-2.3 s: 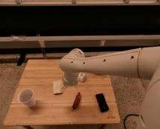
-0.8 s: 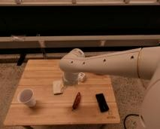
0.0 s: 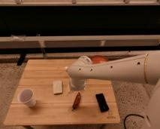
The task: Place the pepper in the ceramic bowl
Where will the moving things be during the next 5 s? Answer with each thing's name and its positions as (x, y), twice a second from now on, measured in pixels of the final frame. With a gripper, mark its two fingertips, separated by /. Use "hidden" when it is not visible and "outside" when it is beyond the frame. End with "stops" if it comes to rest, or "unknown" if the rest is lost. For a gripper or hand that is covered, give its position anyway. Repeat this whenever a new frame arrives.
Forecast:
robot's right gripper: (67, 94)/(82, 91) (68, 98)/(83, 95) (70, 100)/(84, 98) (70, 102)/(85, 99) (73, 103)/(84, 101) (74, 100)/(83, 99) (78, 99)/(80, 99) (77, 97)/(78, 96) (76, 94)/(77, 93) (75, 97)/(85, 94) (66, 98)/(83, 94)

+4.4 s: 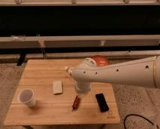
dark red pepper: (77, 101) (77, 101) (77, 101) (77, 101) (77, 102) (79, 103) (78, 100) (78, 95) (79, 88) (82, 85) (85, 82)
robot's right gripper: (76, 96)/(84, 94) (66, 98)/(83, 94) (66, 98)/(83, 94) (68, 100)/(84, 96) (72, 101)/(81, 99) (77, 100)/(78, 99) (77, 97)/(78, 97) (76, 91)/(78, 91) (78, 84)/(79, 83) (80, 79)/(81, 79) (86, 73)/(87, 72)

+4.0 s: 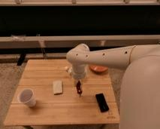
dark red pepper: (79, 88) (82, 85) (85, 82) (87, 79) (90, 76) (93, 74) (95, 71) (98, 68) (101, 65) (102, 61) (102, 59)
robot's right gripper: (78, 84)/(79, 83) (80, 79)/(81, 79) (86, 73)/(87, 72) (89, 69)/(90, 69) (95, 68)/(95, 68) (97, 67)/(98, 67) (95, 67)/(103, 67) (96, 67)/(103, 66) (100, 65)/(101, 65) (100, 58)/(101, 57) (96, 55)/(105, 54)

